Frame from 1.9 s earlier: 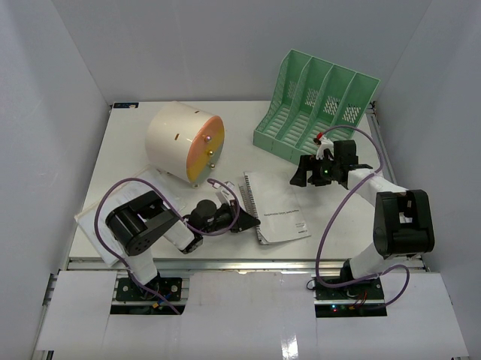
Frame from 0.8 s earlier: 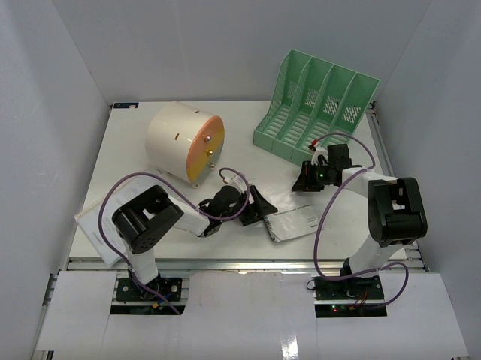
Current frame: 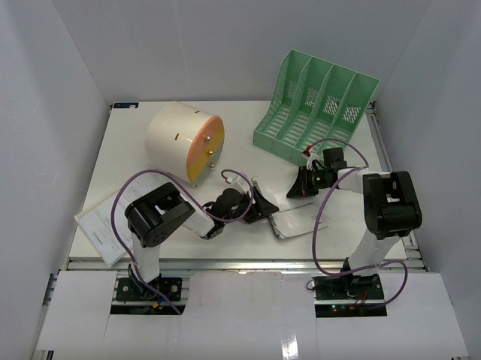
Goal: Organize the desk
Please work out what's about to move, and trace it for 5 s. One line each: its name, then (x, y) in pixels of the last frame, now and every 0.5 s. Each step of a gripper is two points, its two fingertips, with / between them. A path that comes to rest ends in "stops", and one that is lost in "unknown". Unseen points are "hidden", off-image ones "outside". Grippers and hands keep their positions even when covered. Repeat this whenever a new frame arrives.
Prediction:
white spiral-bound booklet: (289, 203) (289, 203) (287, 204) (279, 209) (275, 190) (286, 128) (300, 92) (300, 97) (304, 103) (308, 108) (308, 107)
robot's left gripper: (268, 213)/(278, 208) (264, 211)/(275, 206) (265, 210)/(276, 205) (270, 209)/(275, 207) (267, 201)/(267, 201) (283, 132)/(283, 133) (294, 103)/(295, 103) (293, 100)/(296, 101) (284, 102)/(303, 111) (224, 121)/(248, 128) (161, 176)/(183, 174)
robot's right gripper: (287, 195)/(288, 195) (297, 183)/(313, 178) (297, 192)/(306, 189) (289, 197)/(294, 195) (297, 186)/(306, 179) (326, 171)/(341, 159) (325, 172)/(340, 160) (327, 171)/(342, 160) (326, 174)/(340, 163) (310, 187)/(320, 171) (246, 233)/(241, 207)

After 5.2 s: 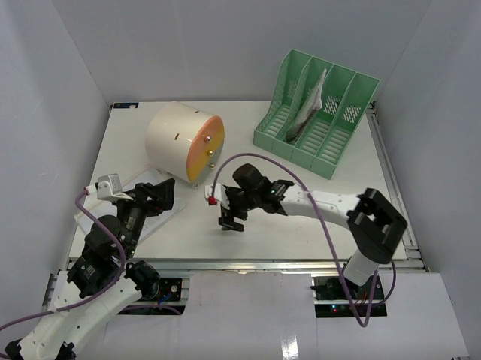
clear document pouch with papers: (130, 214) (130, 214) (130, 214) (130, 214) (130, 214) (130, 214) (130, 214) (130, 215) (131, 215) (135, 223) (141, 227)
robot's left gripper: (151, 182)/(173, 178) (136, 193)/(156, 187) (134, 196)/(156, 189) (134, 196)/(156, 187) (132, 193)/(157, 185) (131, 195)/(155, 187) (133, 196)/(157, 188) (134, 197)/(157, 189) (137, 198)/(161, 191) (135, 190)/(159, 186) (145, 188)/(170, 188)
robot's right gripper: (222, 228)/(221, 206) (196, 223)/(204, 205) (199, 234)/(199, 213) (221, 230)/(206, 219) (191, 213)/(178, 206) (182, 208)/(174, 204) (191, 209)/(179, 204) (181, 203)/(174, 199) (184, 205)/(183, 205) (176, 200)/(176, 200) (169, 190)/(169, 190)

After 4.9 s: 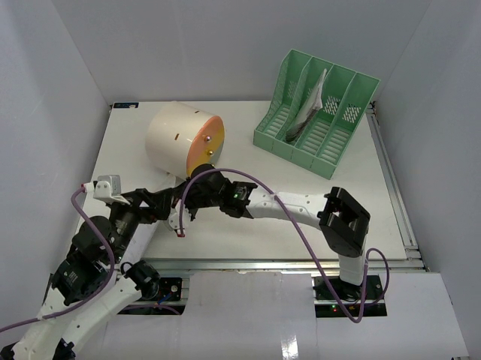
clear document pouch with papers: (140, 227) (144, 227) (155, 227) (163, 224) (168, 217) (172, 210) (168, 201) (166, 194) (202, 155) (243, 110) (272, 72)
robot's left gripper: (147, 188)/(171, 187) (137, 194)/(158, 192) (149, 198)/(174, 195) (157, 196)/(180, 194) (168, 190)/(189, 185) (171, 190)/(190, 184) (175, 196)/(180, 194) (172, 194)/(172, 194) (164, 154)/(164, 154) (260, 111)/(260, 111) (268, 85)/(268, 85)
robot's right gripper: (170, 192)/(170, 191) (175, 188)/(175, 188) (173, 172)/(173, 171) (169, 162)/(169, 162) (169, 159)/(169, 159) (164, 160)/(164, 159) (162, 159)/(162, 159) (165, 173)/(160, 147) (214, 126)/(218, 94) (302, 160)/(311, 136) (308, 201)/(316, 183)

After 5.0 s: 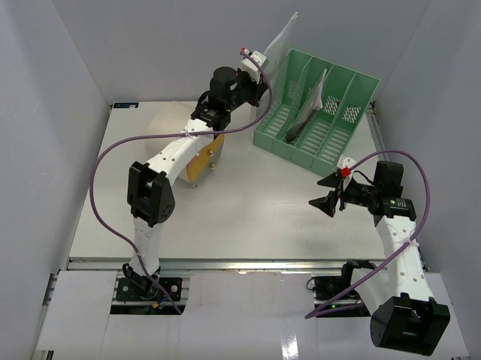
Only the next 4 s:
clear document pouch with papers: (272, 70) (271, 71) (278, 59) (285, 71) (284, 75) (287, 82) (289, 89) stops
robot's left gripper: (268, 84)/(268, 84) (269, 86)/(269, 86) (271, 73)/(271, 73) (279, 81)/(279, 81) (279, 88)/(279, 88) (279, 91)/(279, 91) (269, 87)/(285, 101) (236, 84)/(257, 102) (190, 179)/(209, 198)
robot's right gripper: (308, 201)/(316, 183) (307, 200)/(315, 182) (307, 200)/(314, 182) (307, 200)/(314, 182) (307, 200)/(314, 182) (307, 200)/(314, 182) (308, 200)/(315, 181) (311, 195)/(325, 176) (325, 180)/(346, 170)

